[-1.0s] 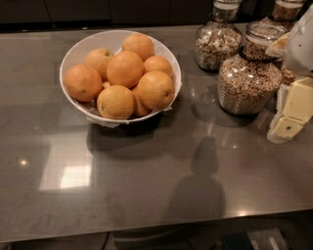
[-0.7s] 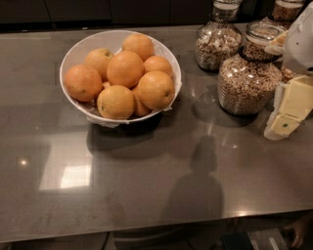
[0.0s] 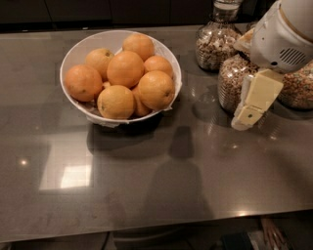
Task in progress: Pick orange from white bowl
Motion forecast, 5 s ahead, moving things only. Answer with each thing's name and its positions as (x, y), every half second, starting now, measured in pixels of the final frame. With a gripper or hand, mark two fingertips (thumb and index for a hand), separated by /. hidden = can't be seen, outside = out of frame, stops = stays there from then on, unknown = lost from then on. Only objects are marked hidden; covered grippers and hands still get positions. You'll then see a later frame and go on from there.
robot gripper: (238, 126)/(235, 46) (215, 127)/(218, 48) (192, 127)/(201, 49) (161, 132)/(175, 58) (153, 131)/(168, 59) (149, 127)/(165, 56) (146, 119)/(162, 58) (145, 112)/(161, 62) (148, 107)/(161, 67) (148, 108)/(162, 69) (148, 107)/(163, 71)
human hand: (266, 244)/(273, 248) (270, 240)/(279, 246) (274, 236)/(285, 243) (276, 236)/(286, 245) (276, 234)/(286, 243) (275, 236)/(285, 243) (271, 237)/(281, 244) (269, 237)/(279, 246) (269, 237)/(280, 248) stops

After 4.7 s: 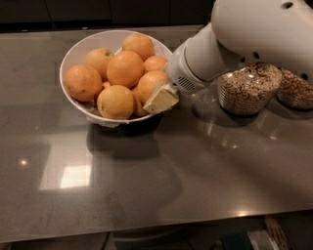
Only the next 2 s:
orange: (156, 90) (157, 89) (158, 88) (157, 84) (155, 71)
robot gripper: (148, 108)/(162, 70) (148, 107)/(163, 71) (148, 106)/(163, 71) (147, 103)/(163, 66) (147, 93)/(162, 51)
human hand: (270, 236)/(281, 247) (271, 237)/(281, 248) (273, 236)/(284, 247) (268, 234)/(280, 246) (248, 232)/(259, 248)

